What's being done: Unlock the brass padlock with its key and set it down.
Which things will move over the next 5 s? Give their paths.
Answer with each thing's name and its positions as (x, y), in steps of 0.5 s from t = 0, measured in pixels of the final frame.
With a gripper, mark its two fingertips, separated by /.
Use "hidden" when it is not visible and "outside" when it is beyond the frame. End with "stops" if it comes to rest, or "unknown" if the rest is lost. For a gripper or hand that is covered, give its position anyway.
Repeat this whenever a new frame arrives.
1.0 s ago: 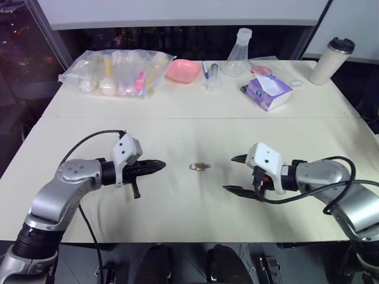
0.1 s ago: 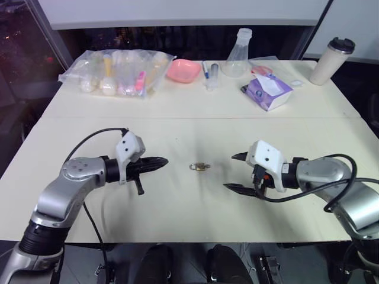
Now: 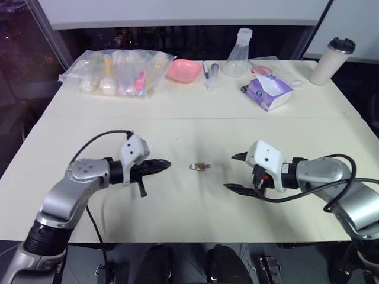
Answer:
brass padlock: (198, 167) (198, 167) (200, 168) (200, 167) (192, 158) (188, 154) (187, 154) (188, 153) (188, 153) (189, 154) (190, 155)
small silver key: (207, 166) (207, 166) (209, 168) (209, 167) (201, 158) (198, 154) stops
left gripper: (171, 163)/(171, 164) (183, 159)/(189, 182) (199, 159)/(202, 176) (204, 163)/(204, 171) (196, 154)/(196, 163) (192, 150)/(193, 160) (191, 150)/(192, 159) (192, 150)/(193, 158) (193, 149)/(193, 158) stops
right gripper: (231, 157)/(223, 185) (228, 159)/(220, 187) (228, 161)/(219, 189) (222, 156)/(214, 183) (204, 143)/(201, 170) (195, 142)/(194, 163) (192, 151)/(194, 157) (195, 144)/(196, 159) (197, 145)/(198, 155) (197, 151)/(199, 155) (198, 153)/(199, 156)

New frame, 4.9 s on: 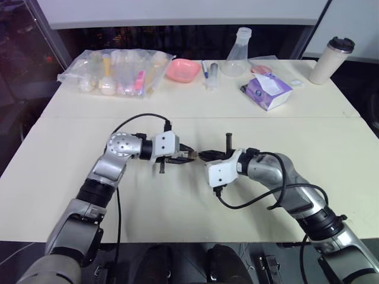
brass padlock: (190, 155) (191, 155) (191, 151) (191, 150) (189, 151) (189, 151) (189, 151) (189, 150) (190, 150) (190, 147) (190, 147)
left gripper: (195, 151)/(195, 160) (196, 150)/(196, 159) (196, 146)/(196, 156) (195, 146)/(196, 156) (195, 146)/(195, 155) (180, 117)/(188, 139) (183, 131)/(185, 138) (186, 144)/(186, 146) (184, 149)/(184, 151) (181, 144)/(181, 146) (169, 151)/(169, 153)
right gripper: (198, 153)/(199, 156) (198, 154)/(199, 157) (195, 141)/(200, 159) (191, 140)/(196, 156) (189, 147)/(193, 153) (191, 147)/(195, 153) (192, 147)/(195, 153) stops

